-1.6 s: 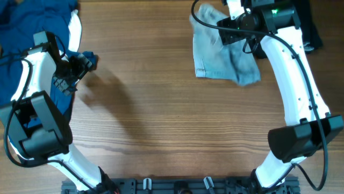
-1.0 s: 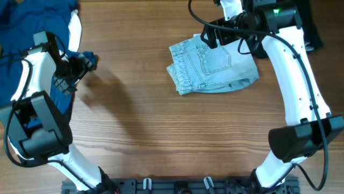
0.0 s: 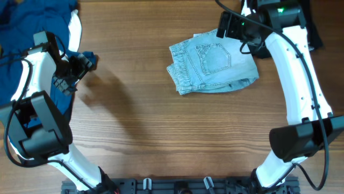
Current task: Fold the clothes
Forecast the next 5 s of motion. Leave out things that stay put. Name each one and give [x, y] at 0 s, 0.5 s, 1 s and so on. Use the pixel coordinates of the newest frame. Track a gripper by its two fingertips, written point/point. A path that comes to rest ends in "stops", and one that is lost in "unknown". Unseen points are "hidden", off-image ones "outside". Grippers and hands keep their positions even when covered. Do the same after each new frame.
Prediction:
light blue denim shorts: [213, 63] [213, 63] [213, 63] [207, 58] [200, 52] [196, 44] [204, 44] [214, 46] [218, 44] [217, 35] [219, 39]
robot's right gripper: [218, 31]/[245, 37] [210, 51]/[236, 55] [226, 73]/[248, 87] [207, 80]/[225, 96] [200, 68]/[211, 75] [206, 64]/[207, 64] [221, 48]/[242, 55] [202, 73]/[221, 86] [201, 55]/[216, 69] [207, 56]/[208, 57] [218, 47]/[220, 48]

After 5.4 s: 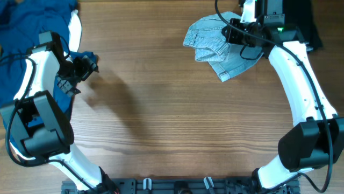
light blue denim shorts: [226, 45] [230, 46] [232, 51] [233, 51] [238, 44] [268, 23] [291, 15] [294, 23] [290, 27] stops
robot's right gripper: [223, 31]/[225, 32] [229, 43]/[231, 43] [221, 72]/[234, 76] [217, 69]/[232, 74] [221, 69]/[223, 70] [242, 22]/[245, 23] outside [279, 15]/[284, 18] [261, 15]/[285, 20] [276, 10]/[303, 13] [267, 29]/[289, 33]

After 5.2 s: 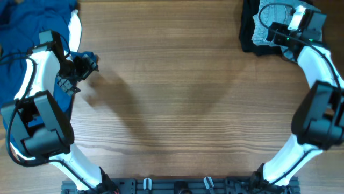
robot's left gripper: [82, 89]/[99, 71] [82, 89]/[99, 71] [82, 89]/[99, 71] [82, 89]/[99, 71] [81, 89]/[98, 71] [81, 89]/[98, 71] [81, 89]/[98, 71] [81, 89]/[98, 71] [81, 79]/[99, 62] [81, 68]/[106, 52] [63, 41]/[91, 31]
robot's right gripper: [270, 29]/[294, 33] [262, 43]/[283, 51] [269, 20]/[296, 21] [263, 44]/[288, 41] [244, 70]/[277, 60] [235, 101]/[263, 93] [233, 104]/[260, 97] stops

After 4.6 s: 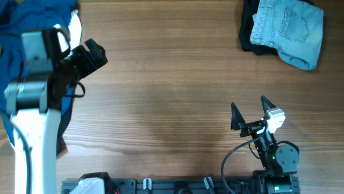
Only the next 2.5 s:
robot's left gripper: [77, 66]/[103, 49] [68, 50]/[95, 43] [79, 92]/[105, 89] [80, 97]/[106, 95] [88, 105]/[112, 101] [88, 105]/[112, 101]

